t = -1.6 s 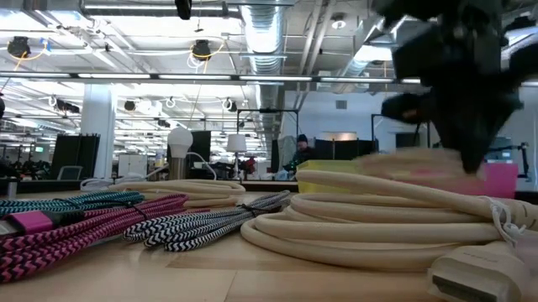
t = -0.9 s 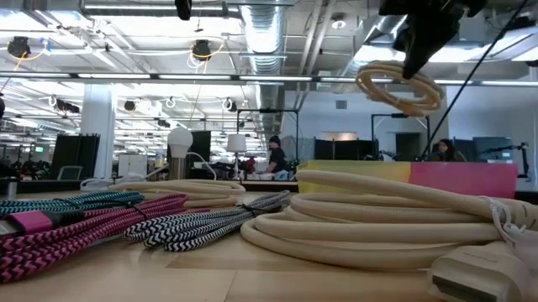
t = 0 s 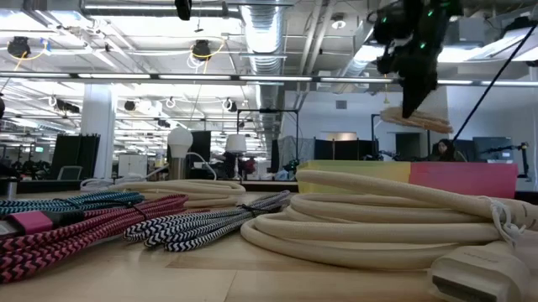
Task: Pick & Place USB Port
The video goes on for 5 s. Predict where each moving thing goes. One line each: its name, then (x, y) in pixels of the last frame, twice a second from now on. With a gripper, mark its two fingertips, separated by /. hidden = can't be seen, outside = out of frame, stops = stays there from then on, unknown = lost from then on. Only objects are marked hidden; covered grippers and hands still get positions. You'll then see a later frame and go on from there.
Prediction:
robot's left gripper: outside outside outside outside outside outside outside outside outside (272, 42)/(272, 42) (294, 54)/(294, 54)
robot's right gripper: (404, 118)/(405, 118) (395, 160)/(396, 160) (399, 173)/(400, 173) (398, 141)/(402, 141) (405, 75)/(406, 80) (399, 22)/(398, 32) outside/(382, 10) (381, 6)/(381, 16) (381, 10)/(381, 19) (386, 26)/(388, 32) (390, 30)/(391, 36)

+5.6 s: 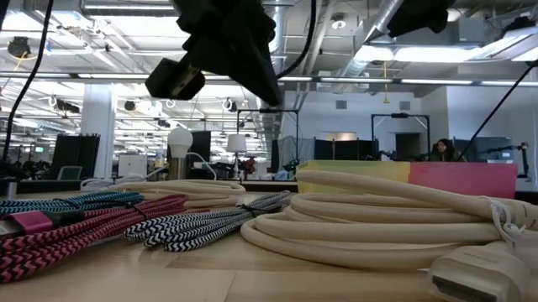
black-and-white braided cable: (207, 222) (207, 222) (206, 222) (205, 222) (204, 221) (204, 220) (214, 217) (226, 140) (237, 63) (249, 4) (260, 15)
robot's left gripper: (274, 100)/(274, 100) (266, 128)/(278, 119) (251, 164)/(272, 152) (264, 170)/(295, 148) (270, 205)/(303, 185) (277, 217)/(306, 201) (291, 211)/(293, 209) (288, 192)/(290, 191) (302, 46)/(303, 45) outside outside

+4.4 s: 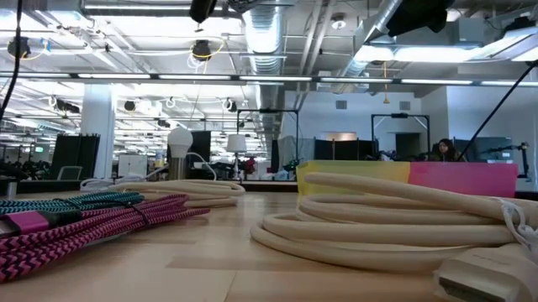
black-and-white braided cable: (246, 2) (258, 13) (269, 23) (277, 16) (284, 8) (282, 4) (279, 3) hidden hidden (284, 11) (287, 9)
robot's left gripper: outside outside (286, 4)/(286, 3) outside outside stops
robot's right gripper: (389, 29)/(390, 35) (389, 29)/(390, 35) (367, 19)/(366, 27) outside outside/(312, 9) outside/(292, 7) outside outside outside/(291, 5) outside/(290, 5) outside/(290, 7)

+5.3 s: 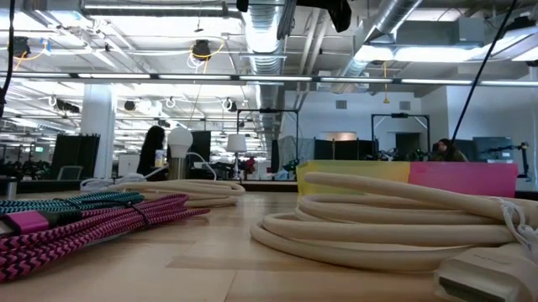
black-and-white braided cable: (288, 8) (289, 10) (308, 34) (339, 85) (340, 127) (332, 161) hidden hidden hidden hidden hidden
robot's right gripper: outside outside (305, 21)/(305, 22) (336, 88)/(336, 88) (341, 142)/(341, 142) (339, 170)/(340, 170) (341, 172)/(345, 171) (335, 130)/(339, 132) (327, 21)/(327, 31) outside outside

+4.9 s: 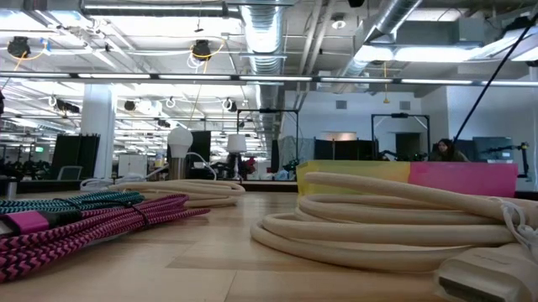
beige coiled cable: (177, 194) (177, 194) (177, 194) (177, 194) (177, 194) (177, 194) (177, 194) (177, 194) (177, 194) (165, 193) (143, 169)
robot's left gripper: outside outside outside outside outside (187, 35)/(181, 20) (166, 95)/(152, 89) (159, 141)/(145, 142) (161, 187)/(154, 188) (148, 213)/(143, 216) (165, 173)/(165, 173)
robot's right gripper: outside outside outside outside outside outside outside outside outside outside outside/(324, 0)

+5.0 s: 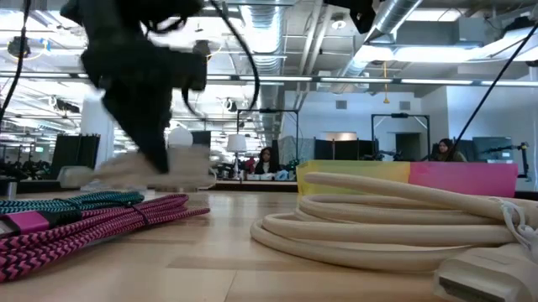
beige coiled cable: (143, 169) (189, 71) (213, 29) (223, 24) (233, 19) (240, 17) (244, 18) (249, 18) (258, 23) (269, 28) (278, 32)
robot's left gripper: (165, 173)/(165, 173) (206, 47)/(207, 46) outside outside outside outside outside outside outside outside outside
robot's right gripper: outside/(324, 0) (336, 5)/(335, 16) outside outside outside outside outside outside outside outside (286, 9)/(286, 9)

